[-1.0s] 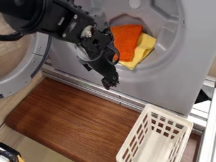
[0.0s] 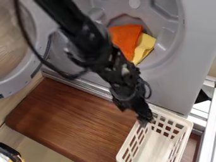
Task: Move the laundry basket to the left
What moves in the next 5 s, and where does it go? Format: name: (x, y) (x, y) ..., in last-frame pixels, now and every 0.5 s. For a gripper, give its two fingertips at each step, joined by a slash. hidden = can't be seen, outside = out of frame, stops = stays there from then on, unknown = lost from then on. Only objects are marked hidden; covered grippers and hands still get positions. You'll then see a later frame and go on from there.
white plastic laundry basket: (155, 142) (156, 143) (160, 145) (150, 141) (123, 131) (96, 118) (79, 111) (71, 111) (67, 110) (66, 110) (63, 110)
black robot gripper: (143, 125)/(122, 110) (154, 139)/(132, 123) (145, 140)/(135, 134) (135, 135)/(128, 130) (108, 123)/(102, 118) (85, 110)/(78, 104) (70, 103)/(64, 98) (65, 104)/(57, 98) (71, 107)/(48, 96) (68, 101)/(48, 90) (73, 87)/(54, 70)

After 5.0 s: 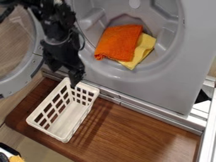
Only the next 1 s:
black robot gripper: (73, 87)/(54, 70) (81, 82)/(60, 67) (81, 82)/(61, 67)

